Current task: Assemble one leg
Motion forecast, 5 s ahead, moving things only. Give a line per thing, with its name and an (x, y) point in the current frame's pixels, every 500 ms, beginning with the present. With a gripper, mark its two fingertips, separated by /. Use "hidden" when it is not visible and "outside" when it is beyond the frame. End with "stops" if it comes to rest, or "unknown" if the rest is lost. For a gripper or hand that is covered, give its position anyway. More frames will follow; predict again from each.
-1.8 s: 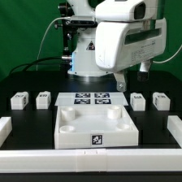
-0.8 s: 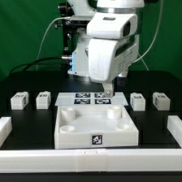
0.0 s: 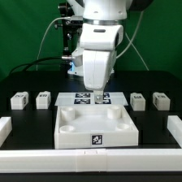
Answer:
white square tabletop: (95, 126) (95, 126) (95, 126) (95, 126) (94, 127) (93, 128) (101, 129) (128, 134) (135, 135) (136, 136) (137, 136)
gripper: (100, 100)/(104, 89) (97, 107)/(93, 95) (93, 118)/(90, 103) (92, 119)/(91, 106) (92, 114)/(91, 111) (92, 113)/(91, 111) (101, 115)/(101, 113) (125, 119)/(125, 117) (133, 121)/(133, 119) (132, 124)/(130, 116) (128, 123)/(126, 109)

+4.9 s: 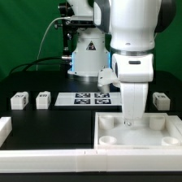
gripper: (129, 124)/(126, 110) (125, 110)/(124, 98) (120, 101)/(123, 91) (115, 100)/(131, 92) (122, 96)/(149, 94) (143, 95)/(169, 93) (154, 93)/(180, 92) (154, 96)/(179, 94) (151, 94)/(176, 93) (153, 96)/(177, 95) (154, 98)/(178, 98)

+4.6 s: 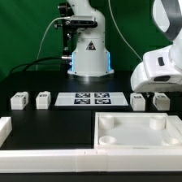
white table leg with tags: (161, 101) (161, 101) (161, 101) (161, 101) (161, 101) (162, 101) (163, 99) (160, 89) (160, 82) (161, 81) (157, 79)
gripper: (153, 97)/(177, 96) (154, 99)/(178, 98) (155, 99)/(178, 98) (155, 102)/(178, 101) (152, 104)/(175, 103) (159, 105)/(169, 104) (159, 104)/(169, 104) (157, 91)/(167, 91) (155, 85)/(166, 85) (155, 79)/(167, 79) (154, 77)/(167, 76)

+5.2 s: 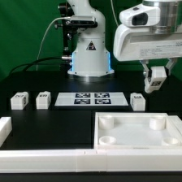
white table leg with tags: (155, 79) (154, 82) (153, 84) (155, 86) (159, 87) (166, 88) (164, 91) (169, 99) (172, 107) (175, 115) (175, 123)
gripper: (150, 76)/(162, 75) (151, 76)/(164, 75) (148, 79)/(161, 77) (151, 78)/(164, 77) (154, 81)/(169, 79) (159, 80)/(174, 78) (158, 81)/(174, 80) (164, 92)/(180, 91) (163, 97)/(179, 96) (170, 106)/outside (168, 113)/outside

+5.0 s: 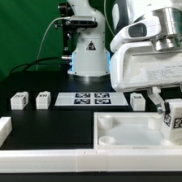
white table leg with tags: (175, 123) (174, 124) (172, 125) (171, 126) (171, 126) (171, 126) (171, 126) (171, 126) (173, 125) (175, 125) (175, 125)
gripper: (168, 113)/outside (168, 114)/outside (165, 113)/outside (158, 114)/outside (157, 115)/outside (160, 114)/outside (158, 114)/outside (164, 117)/outside (168, 116)/outside (168, 114)/outside (170, 112)/outside

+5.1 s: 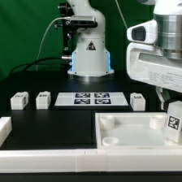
gripper: (171, 111)/outside (173, 111)/outside (165, 108)/outside (156, 115)/outside (158, 120)/outside (162, 121)/outside (167, 119)/(180, 115) (167, 118)/outside (169, 115)/outside (173, 114)/outside (166, 112)/outside

